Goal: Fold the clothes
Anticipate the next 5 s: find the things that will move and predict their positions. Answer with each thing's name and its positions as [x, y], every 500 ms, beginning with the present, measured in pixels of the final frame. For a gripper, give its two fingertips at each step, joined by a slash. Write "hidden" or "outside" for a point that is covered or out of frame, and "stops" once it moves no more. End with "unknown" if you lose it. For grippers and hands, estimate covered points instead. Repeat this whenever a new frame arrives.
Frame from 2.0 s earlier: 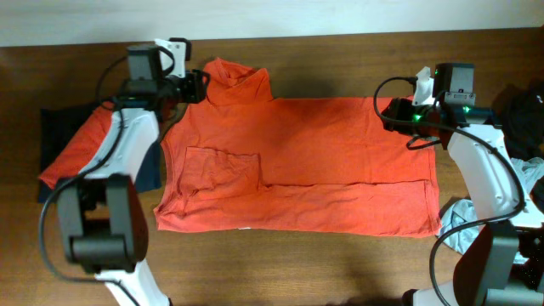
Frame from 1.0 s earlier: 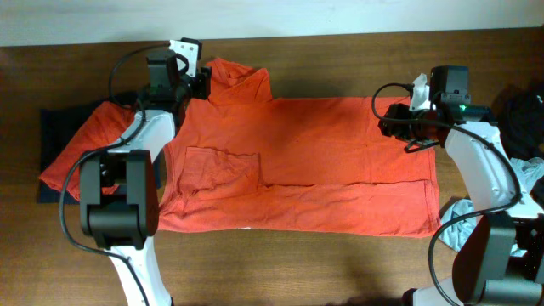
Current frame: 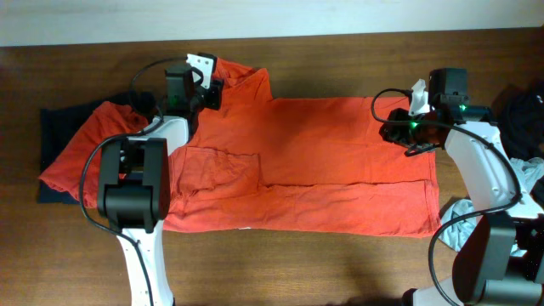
robot's left gripper: [208, 78]/[223, 81] [217, 78]/[217, 78] [215, 67]/[215, 67] [201, 61]/[227, 65] [199, 67]/[222, 71] [213, 72]/[213, 72] [208, 69]/[208, 69] [212, 105]/[212, 105] [220, 123]/[220, 123] [215, 131]/[215, 131] [218, 132]/[221, 132]

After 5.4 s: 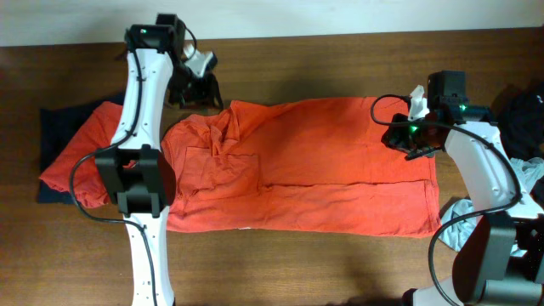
robot's left gripper: [210, 110]/[223, 109] [224, 90]/[241, 92] [226, 103]/[234, 104] [228, 101]/[238, 103] [233, 101]/[240, 102] [237, 104]/[237, 104] [242, 104]/[242, 104] [282, 125]/[282, 125] [283, 135]/[287, 136] [245, 129]/[255, 132] [228, 119]/[242, 123]

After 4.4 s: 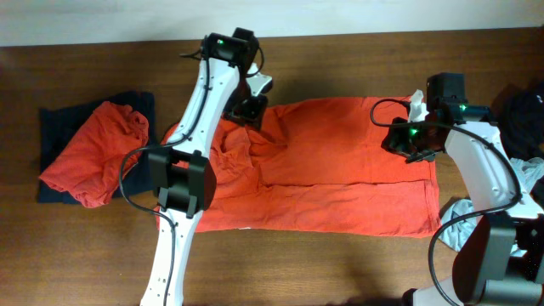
robot's left gripper: [247, 125]/[261, 129] [232, 129]/[244, 132] [193, 131]/[230, 134] [227, 144]/[251, 144] [232, 139]/[255, 142] [236, 146]/[246, 148] [233, 147]/[234, 147] [220, 158]/[222, 159] [217, 158]/[225, 161] [234, 134]/[252, 139] [242, 154]/[245, 155]

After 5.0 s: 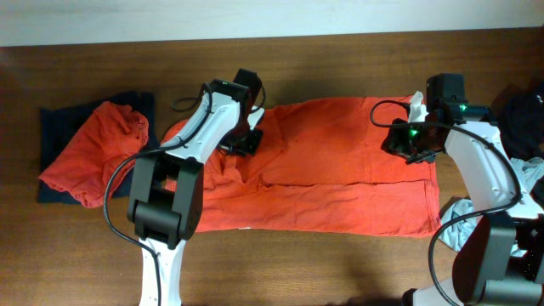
robot's left gripper: [242, 154]/[245, 155] [244, 167]/[247, 168] [240, 164]/[249, 167] [214, 122]/[232, 126] [257, 123]/[281, 127] [267, 131]/[290, 138] [257, 128]/[280, 136] [255, 127]/[278, 134] [255, 127]/[278, 135] [254, 129]/[277, 136] [236, 139]/[260, 146]
robot's right gripper: [382, 147]/[393, 151] [382, 146]/[393, 150] [381, 145]/[395, 150] [389, 143]/[407, 150] [400, 119]/[418, 126] [394, 109]/[407, 114] [396, 78]/[412, 86] [414, 93]/[430, 101] [410, 92]/[426, 99] [405, 99]/[411, 101] [414, 102]/[415, 102]

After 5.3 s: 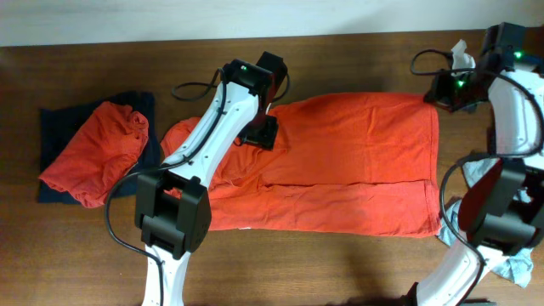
orange-red T-shirt: [305, 167] [304, 168] [304, 168] [304, 168] [304, 168] [304, 168] [304, 168] [304, 168] [304, 169] [302, 173] [298, 179]
robot's left gripper: [234, 138]/[263, 146] [263, 138]/[289, 148] [267, 136]/[285, 145] [265, 144]/[269, 146] [260, 124]/[265, 126] [281, 130]/[294, 138] [276, 138]/[288, 146] [270, 137]/[278, 143] [269, 141]/[269, 141] [239, 118]/[239, 118] [232, 130]/[232, 130]
robot's right gripper: [424, 100]/[425, 100] [424, 106]/[424, 106] [424, 104]/[425, 104] [424, 103]/[425, 104] [427, 106]/[427, 106] [428, 106]/[428, 106] [428, 107]/[428, 107] [428, 107]/[428, 107] [428, 107]/[428, 107] [428, 119]/[428, 119] [436, 137]/[436, 137]

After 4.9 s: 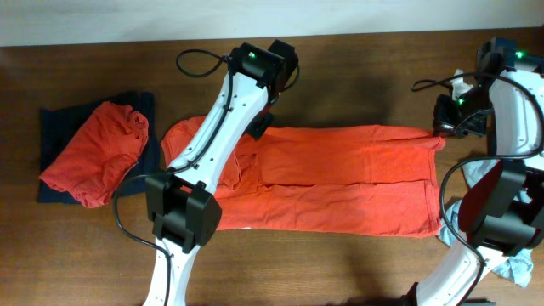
robot's left gripper: [234, 128]/[234, 128] [227, 129]/[227, 129] [228, 128]/[228, 128] [226, 137]/[226, 137] [224, 125]/[224, 125] [225, 132]/[225, 132] [221, 149]/[221, 149] [212, 151]/[224, 157] [226, 137]/[232, 140] [152, 99]/[176, 103] [220, 135]/[238, 140]
robot's right gripper: [435, 135]/[435, 135] [438, 144]/[438, 144] [430, 146]/[430, 146] [430, 118]/[431, 119] [427, 94]/[427, 94] [420, 127]/[421, 127] [432, 146]/[434, 147] [438, 152]/[447, 154] [397, 122]/[411, 126] [448, 99]/[480, 102] [421, 125]/[431, 129]

